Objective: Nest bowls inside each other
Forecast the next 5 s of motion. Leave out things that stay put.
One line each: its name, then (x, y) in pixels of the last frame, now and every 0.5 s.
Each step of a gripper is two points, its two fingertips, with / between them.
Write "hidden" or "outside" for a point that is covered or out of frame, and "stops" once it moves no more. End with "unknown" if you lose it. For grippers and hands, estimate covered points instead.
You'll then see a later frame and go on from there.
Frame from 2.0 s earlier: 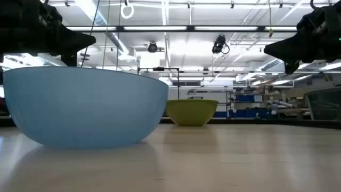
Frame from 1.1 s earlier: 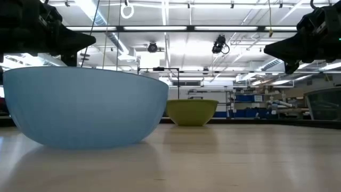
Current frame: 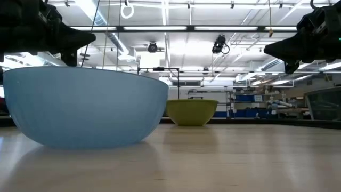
light blue bowl: (86, 107) (86, 107) (86, 107) (86, 107) (86, 107) (86, 107) (86, 107) (85, 106) (85, 105) (123, 85) (170, 60)
robot's left gripper: (95, 36)/(94, 35) (97, 38)/(97, 37) (101, 57)/(102, 55) (114, 56)/(117, 49) (107, 57)/(114, 52) (100, 72)/(108, 66) (104, 66)/(110, 57) (88, 81)/(85, 72) (89, 112)/(88, 106) (112, 115)/(112, 115) (160, 69)/(161, 69)
robot's right gripper: (265, 49)/(264, 52) (265, 49)/(264, 52) (260, 53)/(261, 56) (246, 55)/(246, 59) (221, 66)/(223, 68) (224, 94)/(231, 97) (217, 89)/(227, 95) (222, 83)/(231, 89) (224, 84)/(233, 90) (235, 80)/(241, 85) (244, 73)/(248, 76)

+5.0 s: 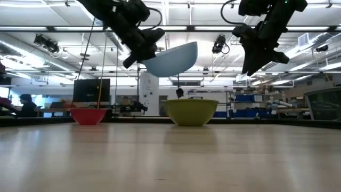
light blue bowl: (170, 60) (188, 84) (186, 100) (192, 109) (192, 109) (192, 109) (192, 109) (192, 109) (192, 109) (192, 109) hidden
teal bowl: hidden hidden hidden hidden hidden hidden (250, 88) (238, 89) (216, 91) (195, 94) hidden
robot's left gripper: (160, 69)/(161, 69) (175, 91)/(175, 91) (171, 99)/(178, 96) (165, 93)/(174, 90) (177, 64)/(184, 57) (167, 64)/(175, 56) (180, 56)/(189, 45) (195, 57)/(204, 47) (194, 66)/(196, 65) (175, 91)/(176, 91) (179, 95)/(185, 92)
robot's right gripper: (244, 73)/(248, 76) (245, 77)/(250, 79) (245, 74)/(253, 78) (300, 59)/(302, 69) outside outside (305, 91)/(305, 91) (234, 68)/(235, 69) (224, 60)/(227, 62) (226, 42)/(230, 47) (230, 54)/(235, 58)

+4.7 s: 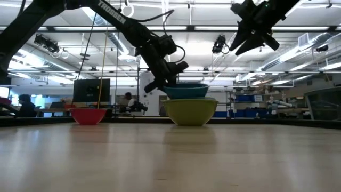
small lime green bowl: hidden hidden hidden hidden hidden hidden (140, 68) (169, 78) (183, 97) (185, 106) (185, 107)
robot's left gripper: (178, 99)/(179, 98) (169, 93)/(178, 90) (122, 72)/(130, 67) outside outside outside (85, 80)/(85, 80) (161, 79)/(161, 79) (176, 92)/(178, 91) (157, 89)/(163, 87) (103, 98)/(108, 98)
robot's right gripper: (230, 50)/(236, 54) (230, 54)/(235, 59) (240, 62)/(245, 66) (231, 66)/(235, 69) (230, 67)/(235, 71) (230, 67)/(235, 71) (236, 70)/(240, 73) (237, 71)/(242, 74) (242, 74)/(247, 77) (243, 74)/(248, 77) (251, 77)/(256, 79)

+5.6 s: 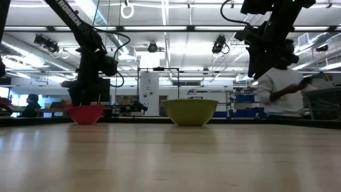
small red bowl: (85, 115) (94, 114) (104, 114) (137, 94) (181, 77) (186, 99) (186, 100) (186, 101) (186, 102) (188, 104) (189, 105)
robot's left gripper: (76, 110)/(83, 113) (77, 109)/(84, 112) (81, 116)/(83, 117) (128, 87)/(129, 87) (176, 76)/(176, 76) (175, 92)/(179, 91) (170, 98)/(177, 97) (174, 83)/(180, 82) (174, 93)/(179, 95) (174, 96)/(179, 98) (176, 47)/(180, 45)
robot's right gripper: (249, 77)/(255, 79) (250, 77)/(255, 79) (250, 77)/(255, 79) (250, 77)/(255, 79) (249, 78)/(255, 80) (250, 77)/(255, 79) (233, 68)/(238, 71) (220, 56)/(224, 60) (214, 49)/(218, 53) (216, 50)/(219, 55) (212, 22)/(213, 27)

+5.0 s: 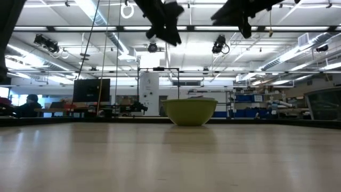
robot's left gripper: (176, 47)/(180, 45) outside outside (112, 19)/(112, 19) (105, 33)/(104, 33) (77, 14)/(77, 13) (77, 24)/(77, 24) (83, 27)/(83, 27) (85, 36)/(85, 36) (86, 38)/(85, 37) outside
robot's right gripper: (212, 22)/(213, 27) outside outside outside outside (265, 3)/(265, 3) (278, 5)/(278, 5) (275, 22)/(275, 22) (272, 26)/(272, 26) (271, 29)/(270, 30) (271, 29)/(270, 30)

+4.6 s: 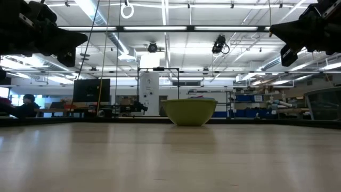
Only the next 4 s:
robot's left gripper: (86, 38)/(85, 37) outside outside outside (32, 16)/(30, 15) (91, 52)/(91, 51) stops

